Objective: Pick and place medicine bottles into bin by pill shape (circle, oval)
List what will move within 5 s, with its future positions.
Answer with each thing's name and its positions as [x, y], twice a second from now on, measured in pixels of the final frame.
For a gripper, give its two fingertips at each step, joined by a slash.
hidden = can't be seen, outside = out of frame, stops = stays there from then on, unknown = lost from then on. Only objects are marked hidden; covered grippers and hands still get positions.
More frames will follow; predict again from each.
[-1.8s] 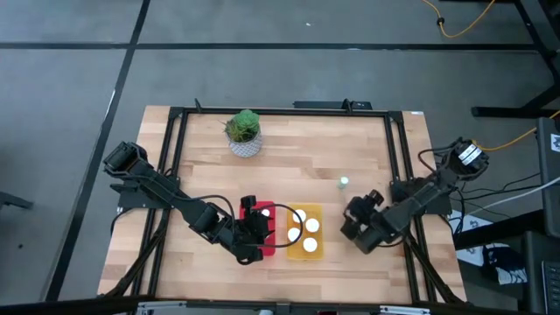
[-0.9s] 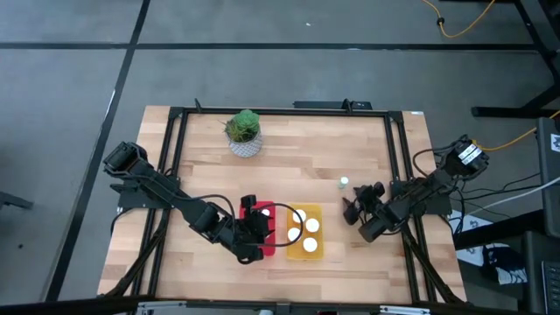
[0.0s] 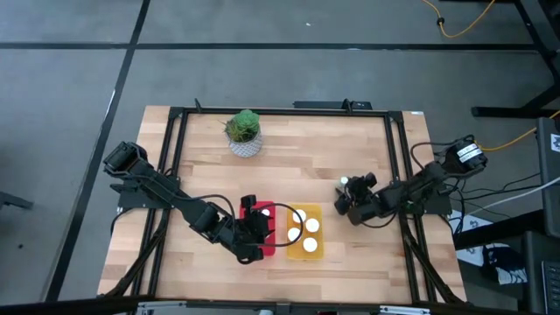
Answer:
small white-capped medicine bottle: [343, 182] [344, 182] [338, 184] [321, 195] [298, 213] [280, 228] stops
robot's right gripper: [335, 189]/[346, 179] [337, 185]/[345, 178] [335, 184]/[338, 181] [313, 189]/[315, 184] [290, 219]/[290, 213] [272, 236]/[271, 229] stops

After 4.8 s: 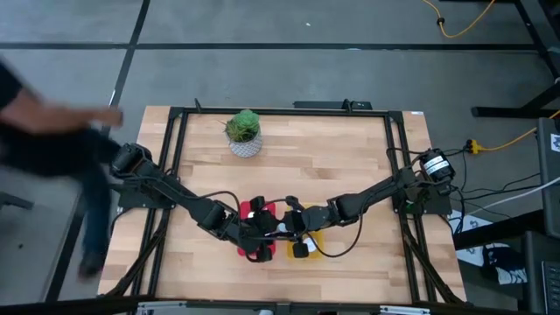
small white-capped medicine bottle: [281, 228] [273, 232] [265, 236] [256, 240] [259, 241] [261, 242] [263, 243] stops
robot's left gripper: [283, 223]/[284, 231] [281, 225]/[282, 233] [269, 231]/[270, 240] [258, 236]/[260, 244] [262, 241]/[264, 249] stops
robot's right gripper: [273, 234]/[272, 228] [274, 237]/[273, 225] [292, 227]/[293, 215] [324, 192]/[329, 183] [340, 184]/[345, 176] stops

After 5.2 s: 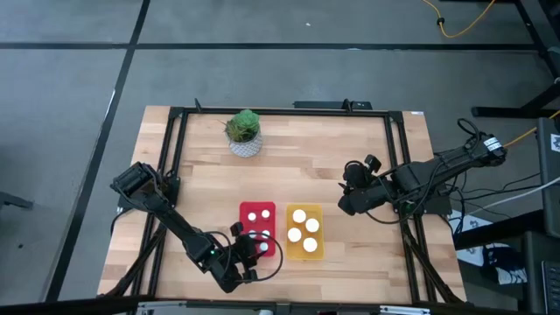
robot's left gripper: [264, 242]/[267, 251] [264, 241]/[267, 252] [265, 242]/[269, 253] [266, 241]/[269, 253] [263, 232]/[266, 244] [268, 227]/[269, 240] [256, 203]/[256, 215] [240, 183]/[240, 195] [229, 172]/[228, 182] [230, 176]/[229, 186] [229, 181]/[229, 190]
robot's right gripper: [340, 184]/[345, 176] [340, 184]/[345, 176] [340, 184]/[345, 176] [340, 184]/[345, 176] [339, 184]/[345, 176] [339, 186]/[343, 177] [355, 168]/[359, 160] [362, 175]/[362, 166] [365, 166]/[366, 158] stops

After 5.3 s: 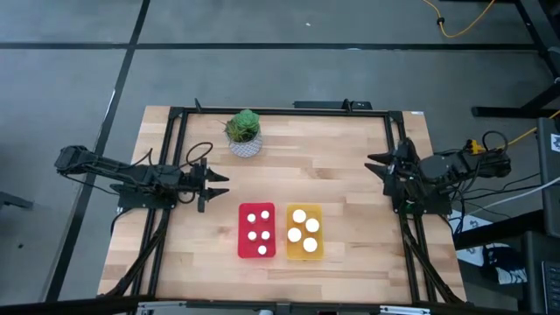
robot's right gripper: [365, 164]/[368, 157] [354, 171]/[357, 165] [352, 170]/[357, 164] [351, 172]/[355, 165] [351, 171]/[355, 164] [348, 183]/[349, 174] [349, 180]/[350, 170] [344, 178]/[346, 169] stops

